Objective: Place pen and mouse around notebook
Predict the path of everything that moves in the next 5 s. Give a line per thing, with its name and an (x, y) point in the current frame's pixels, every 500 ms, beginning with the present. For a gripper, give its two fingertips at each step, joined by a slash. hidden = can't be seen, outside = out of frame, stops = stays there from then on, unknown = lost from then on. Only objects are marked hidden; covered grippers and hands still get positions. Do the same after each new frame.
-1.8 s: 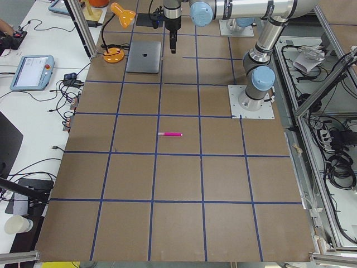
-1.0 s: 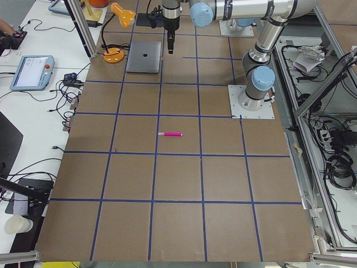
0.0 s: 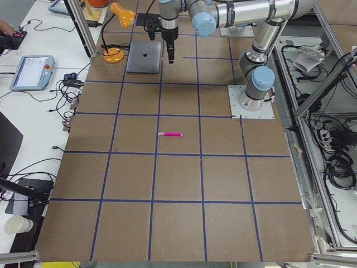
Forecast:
pink pen: (170, 134) (170, 134) (170, 134) (170, 134) (170, 134) (170, 134) (170, 134) (170, 134) (170, 134) (166, 128) (160, 117)
white computer mouse: hidden hidden hidden (175, 8) (173, 7) (172, 6) (168, 6) (160, 11) (151, 16) (148, 18) (148, 18)
robot's left gripper: (171, 64)/(170, 52) (171, 75)/(169, 62) (169, 95)/(168, 81) (170, 120)/(170, 106) (173, 134)/(175, 120) (172, 139)/(173, 125) (173, 139)/(174, 129) (173, 138)/(174, 131) (174, 136)/(174, 133) (172, 135)/(172, 133) (161, 126)/(160, 124)
robot's right gripper: outside outside (169, 8)/(170, 2) (171, 10)/(172, 4) (174, 13)/(175, 7) (174, 13)/(175, 9) (166, 8)/(167, 4) (149, 15)/(149, 11) (147, 21)/(147, 17) (147, 22)/(148, 17) (146, 15)/(147, 9)

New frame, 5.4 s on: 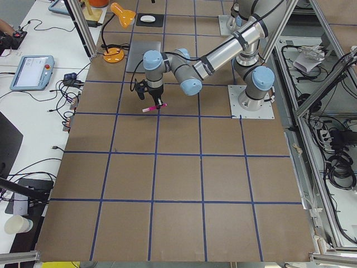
pink pen: (155, 108) (158, 91) (162, 74) (166, 61) (171, 57) (173, 55) (173, 54) (172, 55) (172, 57) (171, 59) (171, 60)
robot's left gripper: (159, 110)/(158, 108) (160, 88)/(158, 87) (165, 69)/(164, 68) (169, 58)/(167, 57) (174, 54)/(172, 54) (177, 54)/(174, 54) (174, 53)/(172, 53) (173, 54)/(171, 54) (173, 56)/(171, 56) (173, 58)/(170, 58) (172, 54)/(167, 53)
robot's right gripper: (153, 5)/outside outside outside outside stops

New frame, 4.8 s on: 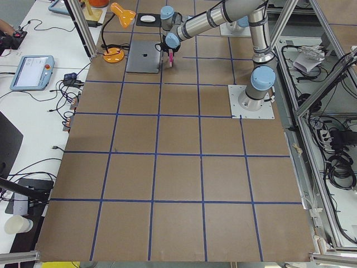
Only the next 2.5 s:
robot's left gripper: (173, 57)/(170, 57) (169, 52)/(162, 50) (164, 59)/(156, 51) (160, 67)/(156, 56) (163, 63)/(162, 52) (169, 59)/(168, 47)

